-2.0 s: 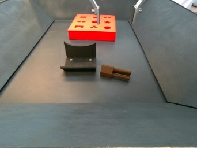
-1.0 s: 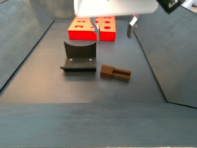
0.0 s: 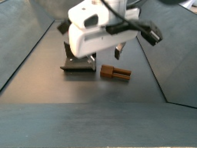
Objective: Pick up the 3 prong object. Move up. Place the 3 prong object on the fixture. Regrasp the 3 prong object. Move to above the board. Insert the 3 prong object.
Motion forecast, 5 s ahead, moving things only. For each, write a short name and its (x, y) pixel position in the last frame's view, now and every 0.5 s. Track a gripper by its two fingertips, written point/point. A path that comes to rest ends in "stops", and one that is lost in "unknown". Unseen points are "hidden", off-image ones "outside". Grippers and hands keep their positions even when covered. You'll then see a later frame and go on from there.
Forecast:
brown three-prong object: (115, 73) (114, 73) (113, 73) (114, 71) (115, 69) (116, 59) (117, 45) (112, 23) (104, 7) (90, 1) (81, 0)
gripper: (95, 67)/(115, 59) (103, 77)/(112, 69) (104, 75)/(110, 69) (104, 75)/(110, 70) (105, 72)/(111, 67) (105, 62)/(112, 57) (106, 47)/(114, 43) (107, 28)/(116, 24) (91, 8)/(102, 7) outside outside

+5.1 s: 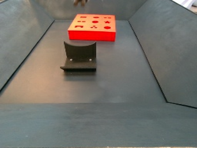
brown three-prong object: (80, 0) (78, 15) (79, 17) (80, 30) (80, 48) (80, 51) stops
gripper: (75, 0)/(86, 1) (72, 14)/(84, 15) (73, 13)/(85, 14) (74, 24)/(85, 24) (75, 45)/(84, 44) (74, 48)/(84, 48) (67, 44)/(89, 43) (64, 27)/(88, 26) (64, 8)/(89, 7) (65, 5)/(90, 3) (65, 6)/(90, 3)

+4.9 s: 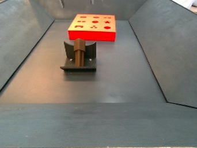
brown three-prong object: (80, 52) (80, 52) (80, 52) (80, 52) (80, 52) (80, 52) (80, 52) (80, 52) (80, 52) (79, 44) (75, 28)
gripper: (65, 6)/(90, 3) (64, 7)/(91, 4) (65, 5)/(92, 4) (64, 4)/(92, 3) (64, 4)/(92, 3) (68, 24)/(94, 23) (70, 39)/(93, 37) (70, 50)/(92, 48) (74, 50)/(88, 49) (74, 42)/(85, 41) (70, 27)/(82, 27)

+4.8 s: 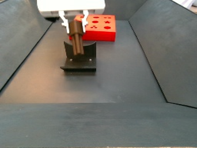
brown three-prong object: (77, 37) (73, 16) (83, 7) (91, 0) hidden hidden hidden (99, 0) (96, 1) (95, 8) (94, 13)
gripper: (72, 34)/(83, 33) (67, 14)/(81, 14) outside outside outside outside outside outside outside (91, 5)/(96, 6) (91, 9)/(96, 11)

